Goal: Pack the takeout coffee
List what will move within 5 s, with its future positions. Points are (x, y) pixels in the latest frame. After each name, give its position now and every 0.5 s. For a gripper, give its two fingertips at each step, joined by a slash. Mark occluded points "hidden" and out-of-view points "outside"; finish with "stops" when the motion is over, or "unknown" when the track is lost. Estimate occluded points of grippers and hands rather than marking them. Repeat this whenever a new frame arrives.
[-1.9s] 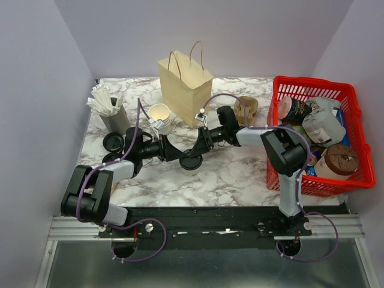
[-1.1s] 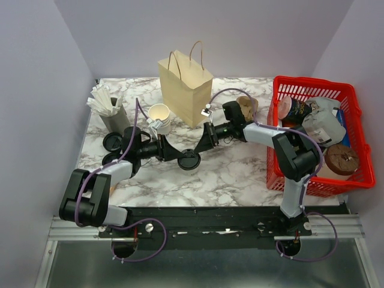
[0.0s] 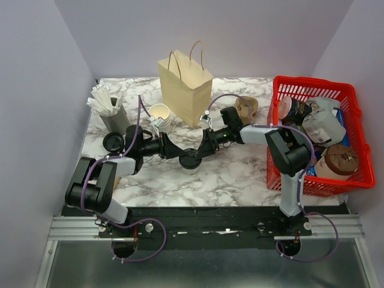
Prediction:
white coffee cup with black lid: (190, 161) (190, 161) (190, 161) (191, 161) (192, 160) (193, 160) (193, 159) (194, 158) stops
robot's left gripper: (183, 151)/(185, 152) (182, 147)/(186, 149) (180, 158)/(186, 163) (182, 162)/(188, 165) (184, 162)/(189, 162) (184, 161)/(189, 162) (185, 160)/(190, 162) (186, 160)/(192, 161) (187, 155)/(194, 157) (188, 148)/(193, 149) (186, 142)/(191, 140)
robot's right gripper: (196, 159)/(196, 157) (196, 158)/(196, 157) (195, 157)/(195, 156) (195, 157)/(195, 156) (195, 156)/(195, 156) (195, 157)/(196, 156) (196, 156)/(196, 155) (197, 155)/(197, 153) (195, 152)/(196, 149) (194, 150)/(196, 147) (198, 152)/(199, 149)

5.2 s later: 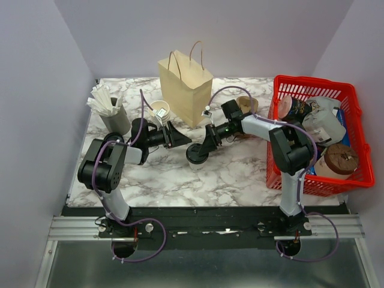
robot's left gripper: (186, 141)/(191, 139) (186, 138)/(191, 138) (178, 142)/(186, 143) (173, 149)/(183, 149) (176, 154)/(184, 153) (180, 157)/(187, 155) (180, 157)/(186, 154) (180, 157)/(186, 155) (181, 153)/(186, 151) (175, 159)/(181, 157) (178, 161)/(184, 159)
robot's right gripper: (199, 154)/(200, 151) (197, 152)/(198, 149) (187, 157)/(186, 154) (195, 146)/(197, 142) (201, 153)/(206, 152) (202, 155)/(205, 154) (202, 156)/(203, 156) stops

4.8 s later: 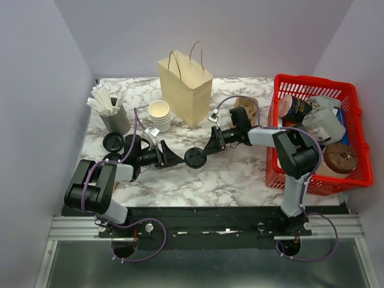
robot's left gripper: (178, 162)/(184, 160) (180, 159)/(185, 157) (181, 158)/(186, 155) (181, 159)/(186, 155) (179, 157)/(186, 155) (179, 145)/(186, 147) (179, 139)/(187, 143) (180, 140)/(186, 150) (182, 147)/(185, 162) (188, 145)/(190, 161) (190, 146)/(192, 162)
robot's right gripper: (201, 155)/(202, 155) (201, 154)/(202, 155) (201, 154)/(202, 154) (202, 153)/(202, 153) (201, 151)/(203, 152) (200, 148)/(202, 146) (205, 149)/(207, 139) (203, 158)/(201, 142) (202, 160)/(199, 143) (201, 159)/(197, 141) (201, 161)/(197, 145)

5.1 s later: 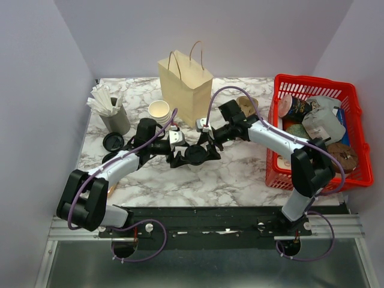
white coffee cup with black lid: (196, 158) (196, 158) (198, 157) (198, 158) (198, 158) (199, 158) (195, 157) (190, 157) (191, 157) (190, 157) (185, 155)
robot's left gripper: (190, 146)/(192, 162) (192, 147)/(193, 162) (196, 148)/(197, 161) (197, 146)/(198, 162) (193, 142)/(196, 158) (178, 131)/(186, 143) (173, 136)/(183, 145) (161, 136)/(172, 141) (168, 142)/(179, 148) (156, 132)/(170, 139) (143, 125)/(159, 132)
robot's right gripper: (201, 160)/(197, 145) (201, 160)/(197, 146) (202, 160)/(199, 146) (202, 161)/(198, 145) (202, 162)/(200, 145) (206, 162)/(205, 144) (199, 165)/(197, 147) (193, 162)/(192, 142) (192, 158)/(194, 139) (200, 163)/(203, 146) (193, 167)/(194, 152)

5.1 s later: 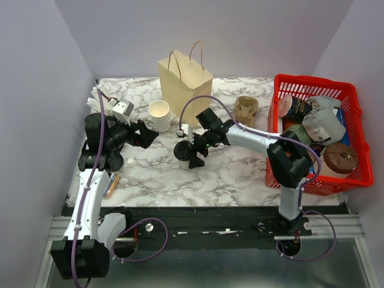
white coffee cup with black lid: (184, 155) (155, 160) (134, 163) stops
robot's left gripper: (142, 125)/(158, 132) (136, 121)/(153, 128) (133, 122)/(150, 129) (132, 122)/(150, 129) (139, 115)/(155, 124) (143, 107)/(158, 118) (152, 111)/(165, 123) (153, 109)/(165, 121) (153, 106)/(166, 117) (175, 117)/(185, 132) (170, 117)/(181, 134)
robot's right gripper: (189, 167)/(189, 153) (162, 175)/(162, 161) (140, 176)/(140, 161) (175, 167)/(175, 150) (223, 125)/(230, 116) (234, 119)/(238, 111) (238, 130)/(245, 122) (251, 135)/(259, 129) (259, 115)/(269, 112) (229, 103)/(243, 101) (221, 119)/(233, 115)

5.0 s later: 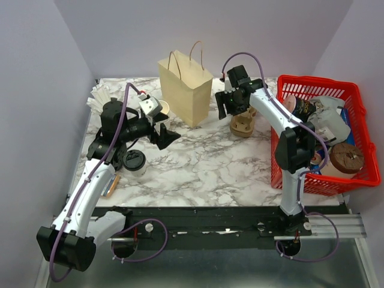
brown cardboard cup carrier: (244, 116) (244, 116) (244, 116) (244, 116) (245, 116) (246, 114) (248, 110) (250, 108) (251, 110) (251, 112) (252, 113)
robot's left gripper: (170, 117)/(181, 134) (170, 120)/(181, 137) (170, 121)/(181, 138) (170, 121)/(181, 138) (170, 121)/(181, 138) (170, 120)/(181, 137) (170, 121)/(182, 137) (171, 121)/(182, 137) (199, 133)/(203, 155) (233, 122)/(231, 142) (250, 121)/(247, 139)
robot's right gripper: (220, 118)/(233, 115) (227, 126)/(236, 118) (232, 132)/(238, 124) (233, 132)/(237, 127) (234, 130)/(236, 127) (238, 124)/(239, 123) (244, 113)/(244, 113) (249, 104)/(249, 104) (250, 108)/(250, 108) (249, 113)/(249, 113) (250, 114)/(250, 114)

